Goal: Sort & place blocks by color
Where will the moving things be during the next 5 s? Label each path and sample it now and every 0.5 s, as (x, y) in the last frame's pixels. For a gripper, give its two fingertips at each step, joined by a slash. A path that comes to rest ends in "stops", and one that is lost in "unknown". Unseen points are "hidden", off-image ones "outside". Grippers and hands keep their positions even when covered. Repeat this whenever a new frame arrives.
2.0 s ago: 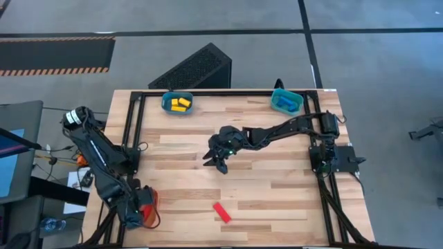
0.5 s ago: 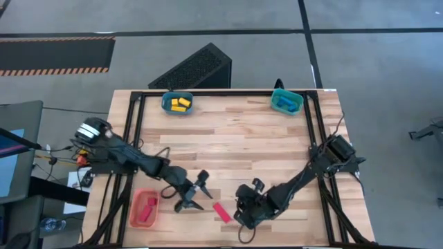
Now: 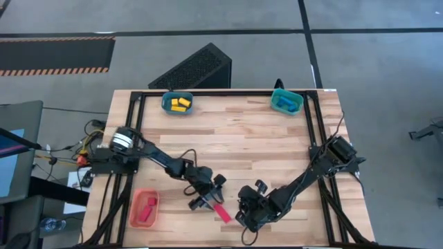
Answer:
red rectangular block: (221, 212) (223, 212) (220, 190) (191, 197) (162, 205) (142, 207) stops
robot's left gripper: (223, 202)/(215, 211) (224, 206)/(219, 212) (220, 187)/(218, 191) (189, 180)/(189, 185) (157, 204)/(157, 210) (138, 203)/(138, 208) (140, 190)/(141, 201) (163, 171)/(165, 181) (171, 166)/(172, 168) (183, 165)/(183, 166) (185, 152)/(185, 152)
robot's right gripper: (237, 201)/(240, 197) (238, 194)/(241, 190) (240, 177)/(243, 173) (237, 150)/(240, 146) (222, 146)/(225, 142) (216, 146)/(219, 142) (215, 151)/(217, 147) (207, 164)/(208, 159) (197, 173)/(197, 167) (199, 169)/(198, 164) (196, 148)/(196, 144)

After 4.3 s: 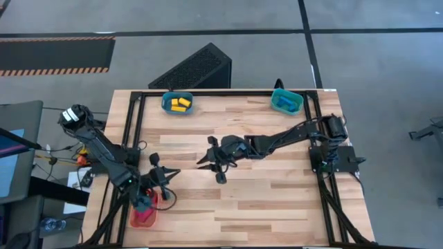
robot's left gripper: (180, 170)/(180, 170) (184, 157)/(184, 157) (194, 144)/(194, 144) (180, 137)/(180, 137) (170, 131)/(170, 131) (166, 131)/(166, 131) (168, 132)/(168, 132) (167, 133)/(167, 133) (170, 137)/(170, 137) (168, 138)/(168, 138) (166, 138)/(166, 138)
robot's right gripper: (197, 169)/(197, 164) (195, 156)/(194, 152) (204, 138)/(204, 134) (221, 129)/(221, 126) (233, 132)/(232, 127) (251, 140)/(250, 136) (269, 140)/(267, 136) (269, 152)/(267, 148) (271, 149)/(269, 145) (272, 149)/(271, 144) (278, 143)/(277, 139)

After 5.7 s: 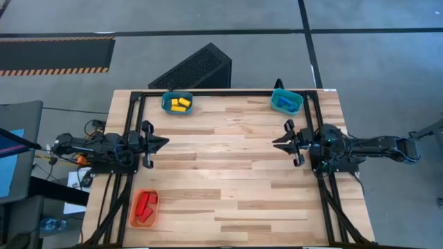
robot's right gripper: (273, 145)/(272, 141) (275, 145)/(274, 141) (280, 149)/(279, 145) (281, 150)/(280, 146) (278, 148)/(277, 144) stops

